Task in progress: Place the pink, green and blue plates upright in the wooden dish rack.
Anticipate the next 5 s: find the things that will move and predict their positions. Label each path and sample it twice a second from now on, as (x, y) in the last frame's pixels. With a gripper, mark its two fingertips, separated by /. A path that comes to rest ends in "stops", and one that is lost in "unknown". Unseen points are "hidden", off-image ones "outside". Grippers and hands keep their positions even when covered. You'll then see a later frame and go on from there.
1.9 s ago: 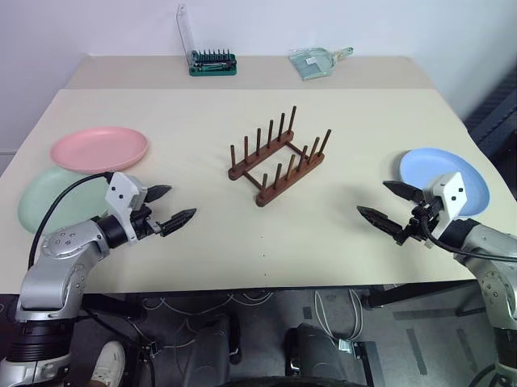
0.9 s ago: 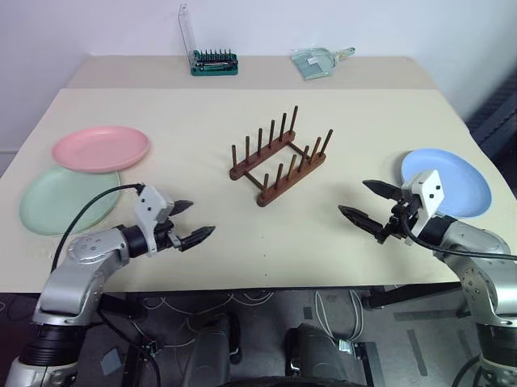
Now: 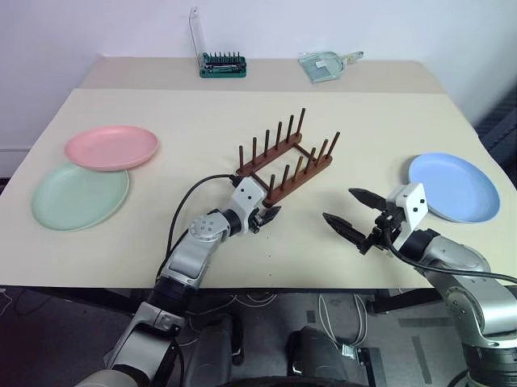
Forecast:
wooden dish rack: (288, 161) (295, 168) (300, 175) (305, 183) (308, 186) (307, 175) (305, 171) stops
left gripper: (260, 186)/(281, 206) (272, 205)/(277, 210) (268, 216)/(271, 221) (264, 228)/(266, 233) (272, 232)/(273, 239) (265, 208)/(268, 213) (262, 203)/(265, 208) (257, 203)/(260, 208) (214, 180)/(233, 197) (74, 154)/(108, 155) (54, 150)/(80, 148)
right gripper: (348, 189)/(322, 213) (352, 210)/(327, 234) (351, 219)/(335, 235) (349, 228)/(342, 236) (350, 225)/(348, 228) (345, 206)/(343, 209) (345, 202)/(344, 206) (345, 204)/(342, 209) (333, 198)/(317, 223) (307, 186)/(292, 221) (297, 186)/(283, 223)

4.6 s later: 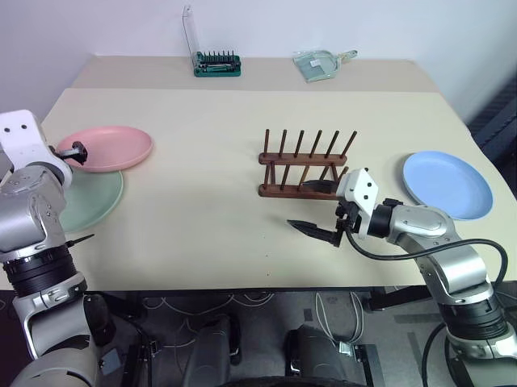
pink plate: (103, 150) (111, 151) (120, 152) (138, 128) (187, 100) (237, 72) (278, 65) (331, 59) (359, 85) (364, 106) (365, 116)
left gripper: (42, 149)/(78, 145) (57, 150)/(81, 148) (72, 150)/(84, 151) (90, 126)/(96, 128) (139, 91)/(144, 92) (187, 56)/(192, 56) (186, 69)/(200, 73) (168, 98)/(199, 109) (217, 175)/(237, 203) (225, 186)/(243, 215) (230, 189)/(247, 219)
right gripper: (301, 184)/(287, 220) (296, 186)/(282, 223) (292, 188)/(278, 226) (286, 177)/(272, 214) (268, 153)/(261, 177) (250, 129)/(250, 140) (277, 116)/(274, 123) (330, 101)/(318, 107) (360, 108)/(352, 111) (368, 121)/(360, 123) (369, 126)/(362, 128)

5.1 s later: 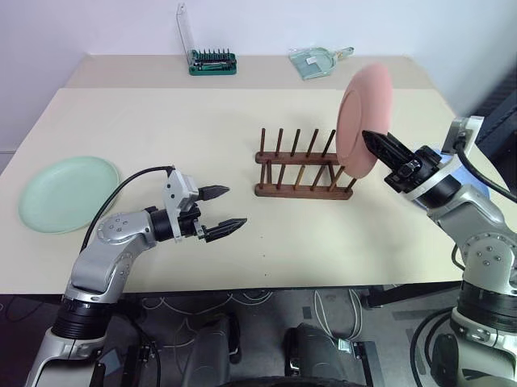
pink plate: (364, 121) (362, 129) (360, 136) (359, 143) stops
green plate: (70, 196) (70, 196) (70, 196) (70, 196) (70, 196) (90, 164) (168, 102) (236, 80) (242, 83) (245, 85) (248, 88)
left gripper: (230, 189)/(247, 219) (171, 166)/(200, 186) (112, 143)/(153, 154) (57, 140)/(103, 142) (16, 214)/(43, 211) (43, 175)/(50, 175) (109, 93)/(115, 91) (178, 60)/(185, 58) (185, 62)/(191, 60) (190, 62)/(198, 61) (191, 62)/(212, 61)
right gripper: (369, 129)/(362, 131) (345, 127)/(334, 142) (320, 125)/(305, 153) (295, 127)/(278, 165) (268, 147)/(256, 184) (267, 147)/(255, 183) (263, 130)/(251, 167) (254, 112)/(245, 149) (252, 116)/(245, 154) (249, 128)/(246, 160) (248, 139)/(248, 155)

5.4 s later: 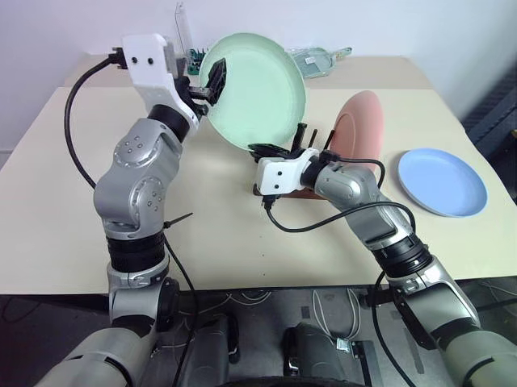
green plate: (252, 93) (267, 65) (288, 71) (315, 95) (317, 106) (317, 115) (318, 140) stops
blue plate: (445, 183) (445, 183) (445, 183) (445, 183) (445, 183) (445, 183) (445, 183) (445, 183) (446, 183) (448, 182) (478, 85)
left gripper: (181, 58)/(225, 58) (81, 37)/(128, 22) (193, 138)/(223, 157) (218, 177)/(239, 203) (222, 182)/(242, 209) (224, 185)/(243, 212) (224, 185)/(244, 212) (227, 188)/(246, 216) (233, 190)/(251, 220) (240, 186)/(258, 216) (235, 182)/(254, 210)
right gripper: (247, 145)/(250, 152) (256, 121)/(254, 126) (289, 104)/(281, 109) (316, 106)/(309, 108) (320, 111)/(313, 113) (322, 115)/(316, 117) (335, 116)/(309, 118) (368, 119)/(341, 135) (419, 145)/(392, 170) (428, 192)/(420, 202) (443, 118)/(436, 124)

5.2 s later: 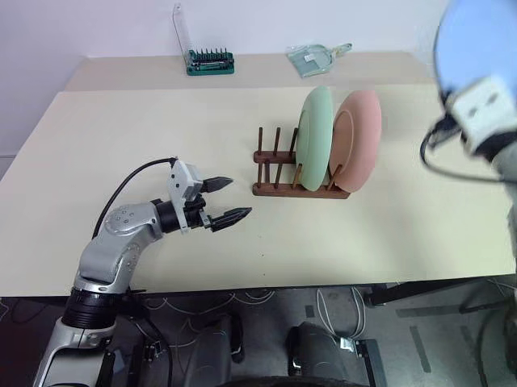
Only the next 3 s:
blue plate: (490, 47) (428, 34) (343, 74) (275, 109) (276, 125) (276, 137) (279, 138)
left gripper: (233, 180)/(252, 208) (225, 180)/(244, 207) (218, 179)/(238, 206) (212, 179)/(233, 204) stops
right gripper: (448, 89)/(443, 94) (397, 50)/(390, 54) (329, 82)/(322, 84) (275, 109)/(268, 109) (281, 114)/(268, 113) (302, 110)/(276, 125) (376, 112)/(338, 147)

